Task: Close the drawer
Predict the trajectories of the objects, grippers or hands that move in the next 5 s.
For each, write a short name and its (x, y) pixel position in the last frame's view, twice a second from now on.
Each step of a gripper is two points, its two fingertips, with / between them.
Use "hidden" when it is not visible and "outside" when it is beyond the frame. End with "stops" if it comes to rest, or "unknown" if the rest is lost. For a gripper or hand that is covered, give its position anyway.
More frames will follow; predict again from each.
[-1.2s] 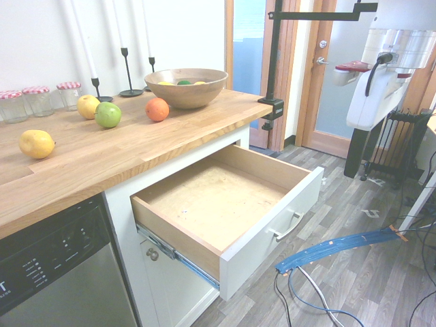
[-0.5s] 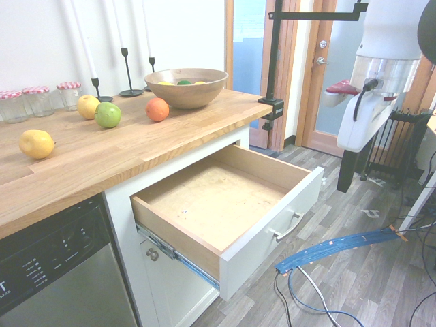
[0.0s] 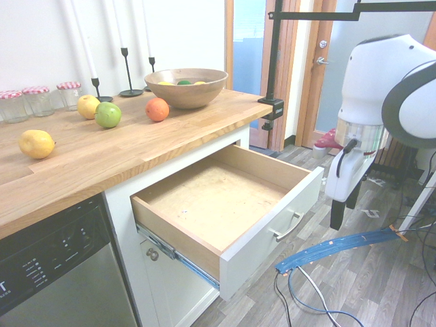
white-fronted wooden drawer: (230, 208) (230, 208) (230, 208) (230, 208) (230, 208) (229, 208) (222, 204) (212, 199) (200, 193) (193, 189) (190, 187)
robot gripper: (334, 228)/(350, 208) (326, 253)/(341, 231) (300, 262)/(317, 241) (301, 257)/(313, 244) (302, 253)/(309, 246) (300, 248)/(302, 246) (282, 237)/(285, 235) (260, 225)/(263, 224) (235, 211)/(238, 210) (221, 202)/(223, 201) (209, 201)/(212, 200)

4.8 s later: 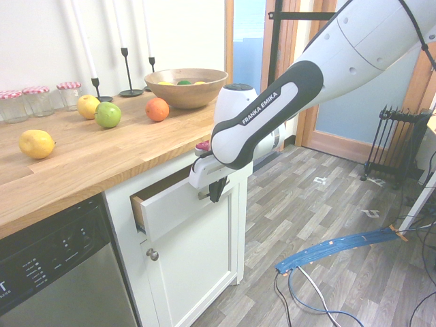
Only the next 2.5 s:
robot gripper: (213, 202)/(216, 201) (204, 199)/(206, 198) (197, 193)/(200, 192) (198, 191)/(201, 190) (227, 178)/(230, 177) (247, 154)/(251, 153)

